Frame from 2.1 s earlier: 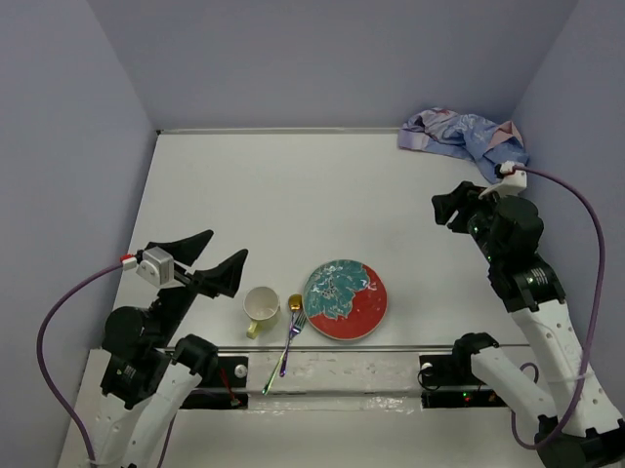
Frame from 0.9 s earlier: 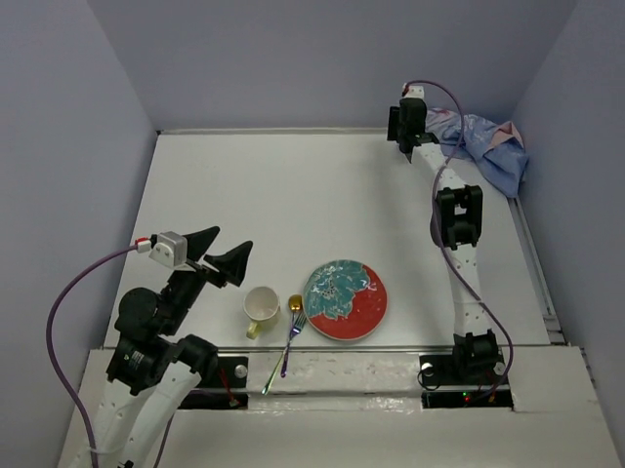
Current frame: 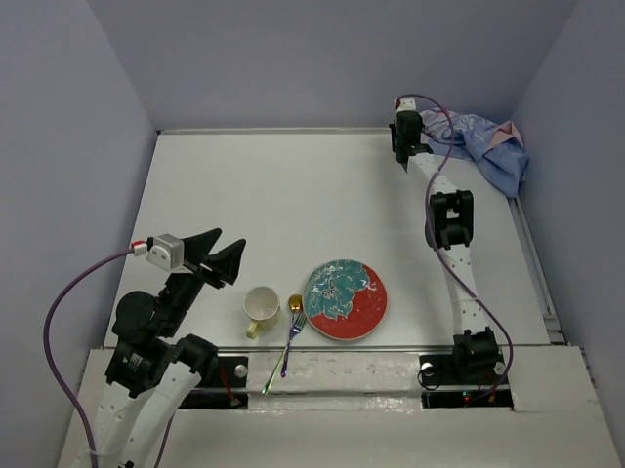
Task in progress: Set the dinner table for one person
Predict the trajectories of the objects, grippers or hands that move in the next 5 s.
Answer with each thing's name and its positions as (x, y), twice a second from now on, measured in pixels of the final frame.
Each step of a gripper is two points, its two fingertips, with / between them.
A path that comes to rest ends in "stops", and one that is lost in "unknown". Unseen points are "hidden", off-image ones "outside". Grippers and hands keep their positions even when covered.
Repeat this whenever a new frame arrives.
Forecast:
blue printed cloth placemat: (473, 145) (437, 161) (336, 202) (322, 233) (322, 227) (323, 224) (321, 207) (323, 186) (321, 177) (314, 151) (325, 157)
robot's left gripper: (221, 228)/(244, 237) (223, 228)/(236, 233) (254, 210)/(261, 212) (267, 204)/(278, 205) (243, 239)/(267, 236) (268, 257)/(276, 255) (253, 182)/(253, 182) (202, 139)/(202, 139) (211, 118)/(211, 118) (201, 80)/(201, 80) (222, 220)/(237, 204)
robot's right gripper: (404, 140)/(404, 140) (382, 130)/(382, 130) (402, 229)/(402, 229) (404, 223)/(404, 223) (394, 201)/(394, 201) (389, 200)/(389, 200) (395, 167)/(395, 167) (450, 137)/(450, 137) (440, 114)/(440, 114) (453, 75)/(453, 75) (420, 220)/(420, 220)

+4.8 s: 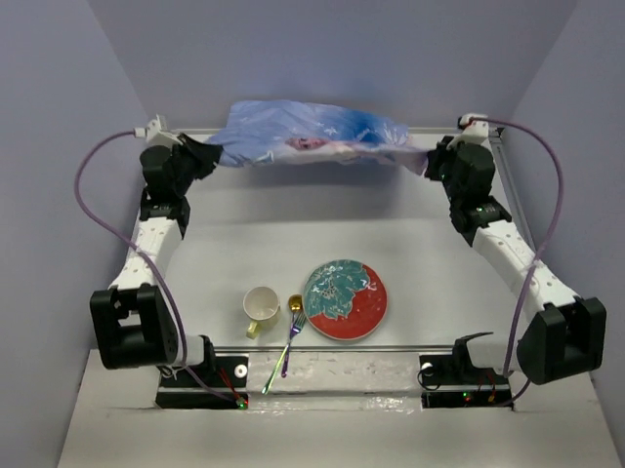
blue printed cloth placemat: (314, 137) (337, 181) (343, 193) (343, 193) (335, 198) (328, 203) stops
robot's left gripper: (218, 145)/(219, 144) (214, 226)/(228, 210) (228, 230)/(244, 215) (241, 226)/(247, 220) (235, 229)/(235, 229) (225, 242)/(225, 242) stops
robot's right gripper: (431, 151)/(431, 151) (415, 215)/(436, 221) (435, 215)/(435, 215) (430, 222)/(448, 234) (435, 218)/(443, 223) (426, 174)/(429, 176) (416, 162)/(421, 164) (410, 165)/(414, 167) stops

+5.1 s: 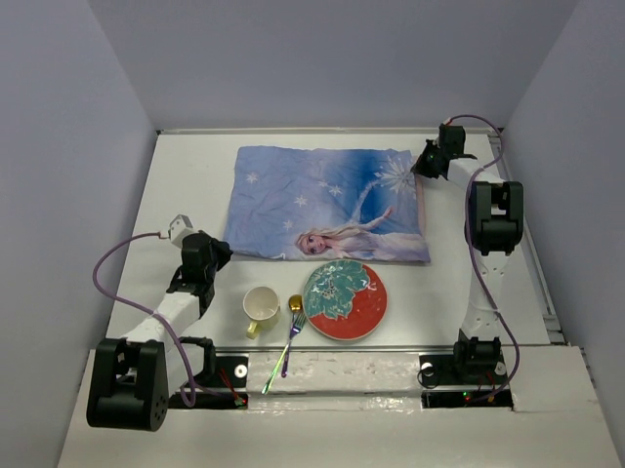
robot's left gripper: (224, 243)/(224, 243) (222, 243)/(222, 243) (221, 243)/(221, 243) (221, 243)/(221, 243) (220, 247)/(220, 247) (221, 245)/(221, 245) (219, 249)/(225, 241) (208, 230)/(226, 213) (222, 201)/(251, 206) (238, 223)/(265, 233) (237, 223)/(264, 233)
robot's right gripper: (411, 169)/(411, 169) (413, 167)/(413, 167) (419, 166)/(419, 166) (423, 154)/(423, 154) (418, 165)/(425, 168) (414, 232)/(414, 232) (417, 252)/(417, 253) (384, 246)/(399, 252) (372, 295)/(388, 301) (368, 297)/(374, 300) (375, 295)/(375, 295)

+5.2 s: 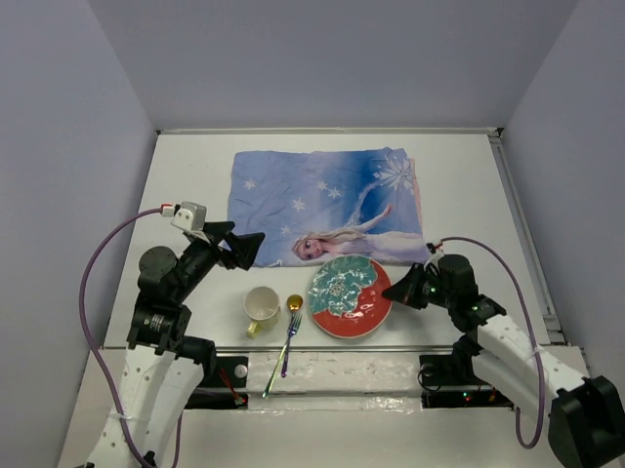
red and teal plate: (350, 296) (333, 231) (322, 201) (319, 200) (320, 206) stops
pale yellow mug: (262, 309) (262, 309) (262, 309) (262, 309) (262, 309) (262, 309) (262, 309) (257, 291) (326, 193) (376, 159) (391, 162)
robot's left gripper: (235, 222)/(263, 232) (228, 225)/(257, 231) (221, 227)/(252, 231) (220, 227)/(250, 230) (212, 228)/(244, 229) (191, 229)/(225, 226) (184, 232)/(218, 226) (183, 232)/(217, 227) (183, 232)/(217, 227) (198, 231)/(231, 228) (200, 231)/(233, 228)
robot's right gripper: (380, 294)/(380, 294) (366, 231)/(366, 231) (346, 194)/(346, 194) (345, 205)/(346, 206) (347, 194)/(367, 204) (284, 281)/(308, 269) (265, 298)/(283, 287) (264, 283)/(264, 283) (338, 175)/(338, 175) (403, 146)/(404, 146) (406, 155)/(407, 155)

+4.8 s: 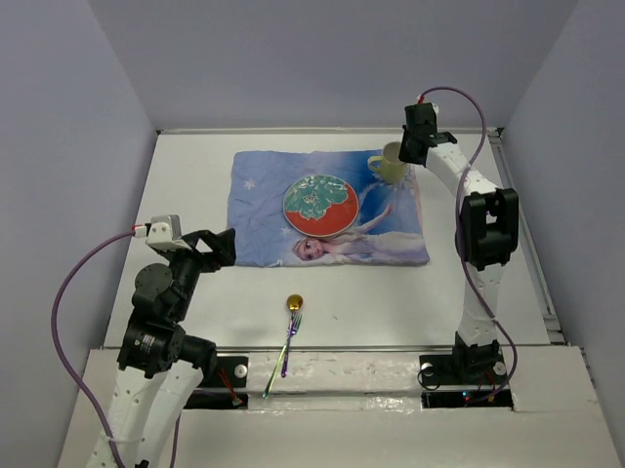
iridescent spoon: (290, 330) (290, 330) (290, 330) (290, 330) (290, 330) (290, 330) (288, 324) (286, 295) (295, 285) (302, 280) (304, 280)
iridescent fork: (283, 352) (283, 352) (283, 352) (283, 352) (283, 352) (283, 352) (282, 350) (284, 340) stops
robot's left gripper: (200, 231)/(233, 229) (200, 231)/(233, 228) (200, 231)/(233, 228) (202, 231)/(235, 229) (202, 231)/(235, 229) (201, 231)/(234, 229) (202, 231)/(234, 229) (202, 231)/(235, 229) (249, 244)/(273, 246) (288, 262)/(307, 264) (289, 257)/(298, 257)
robot's right gripper: (408, 157)/(409, 157) (409, 156)/(409, 156) (401, 142)/(418, 146) (311, 266)/(312, 266) (290, 329)/(299, 325) (286, 335)/(291, 333) (285, 328)/(285, 328) (292, 299)/(292, 299) (288, 284)/(288, 284) (300, 283)/(300, 283) (302, 283)/(302, 283)

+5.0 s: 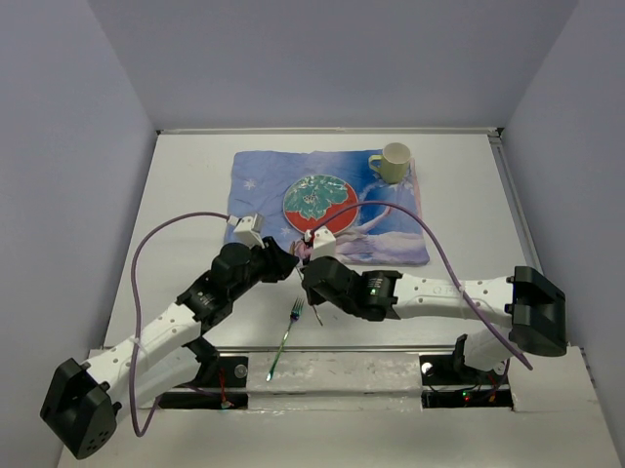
iridescent spoon: (304, 280) (300, 277) (294, 274) (298, 273) (315, 256) (364, 206) (373, 198) (371, 203) (368, 209) stops
iridescent fork: (285, 337) (285, 337) (285, 337) (285, 337) (285, 337) (285, 337) (285, 337) (285, 337) (286, 338) (291, 339) (284, 263)
robot's left gripper: (290, 257)/(298, 257) (296, 253)/(297, 253) (293, 247)/(293, 247) (295, 249)/(295, 249) (285, 251)/(297, 249) (272, 273)/(293, 269) (271, 298)/(295, 294) (274, 317)/(299, 317) (277, 326)/(292, 327) (297, 331)/(297, 331) (283, 254)/(283, 254)
robot's right gripper: (302, 283)/(302, 283) (304, 281)/(304, 281) (302, 287)/(313, 282) (292, 284)/(306, 277) (303, 270)/(303, 270) (362, 214)/(362, 214) (368, 205)/(368, 205) (366, 213)/(368, 213) (366, 212)/(378, 212) (342, 228)/(353, 227) (356, 241)/(367, 240)

